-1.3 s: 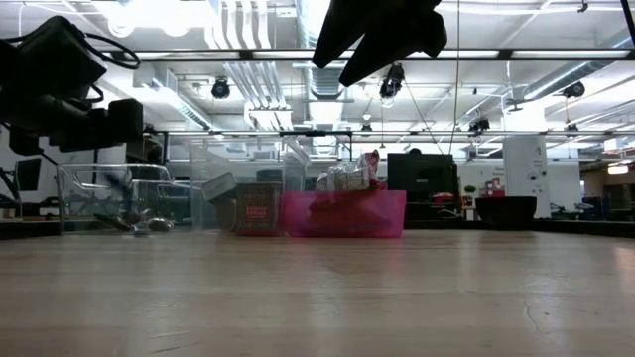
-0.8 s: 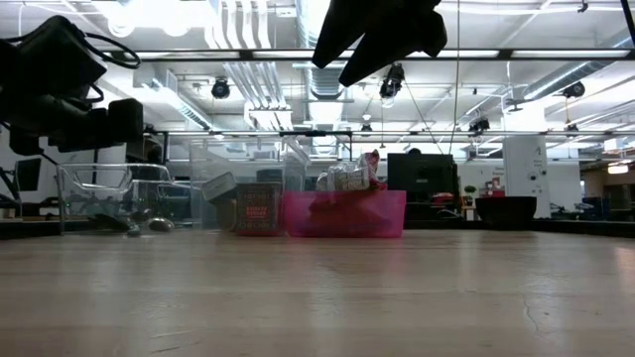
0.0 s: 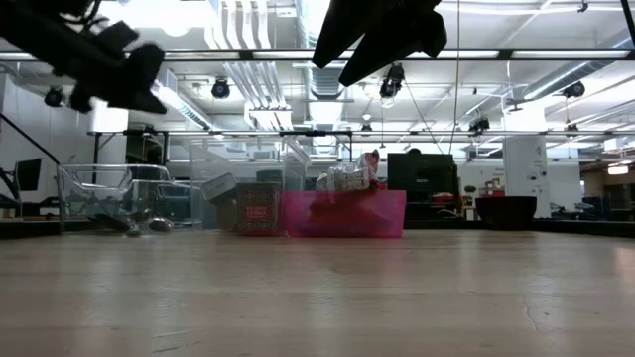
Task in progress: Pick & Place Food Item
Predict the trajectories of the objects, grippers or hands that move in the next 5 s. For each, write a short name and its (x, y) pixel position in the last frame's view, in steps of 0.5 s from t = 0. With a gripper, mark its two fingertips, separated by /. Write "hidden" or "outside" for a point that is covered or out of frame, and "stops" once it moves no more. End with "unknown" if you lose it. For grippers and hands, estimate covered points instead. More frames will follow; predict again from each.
robot's left gripper: (163, 112)/(163, 111) (191, 52)/(191, 52) (157, 41)/(157, 41) (143, 58)/(143, 58) (150, 88)/(150, 88) stops
robot's right gripper: (322, 59)/(345, 76) (322, 59)/(345, 76) (322, 59)/(345, 76) (320, 58)/(343, 76) (315, 53)/(339, 72) (313, 51)/(337, 71) (308, 51)/(332, 69) outside outside outside outside

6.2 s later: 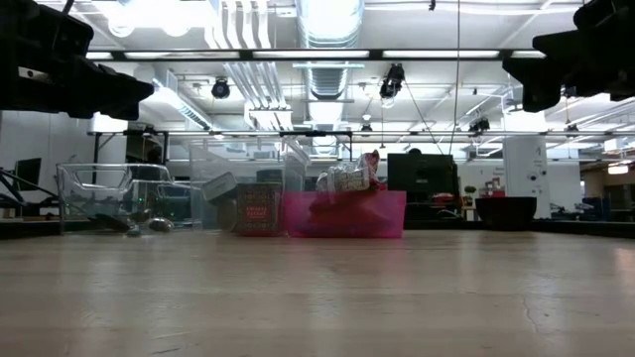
robot's right gripper: (535, 44)/(507, 63) (529, 80)/(503, 97) (529, 83)/(504, 102) (528, 81)/(504, 104) (527, 93)/(503, 115) (528, 136)/(505, 153) (528, 145)/(506, 162) (528, 145)/(506, 162) (527, 143)/(506, 160) (528, 87)/(504, 111) (532, 61)/(507, 88)

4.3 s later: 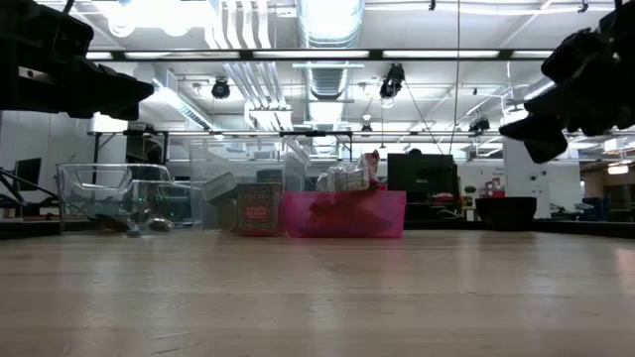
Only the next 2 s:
robot's right gripper: (526, 111)/(503, 132) (531, 67)/(506, 93) stops

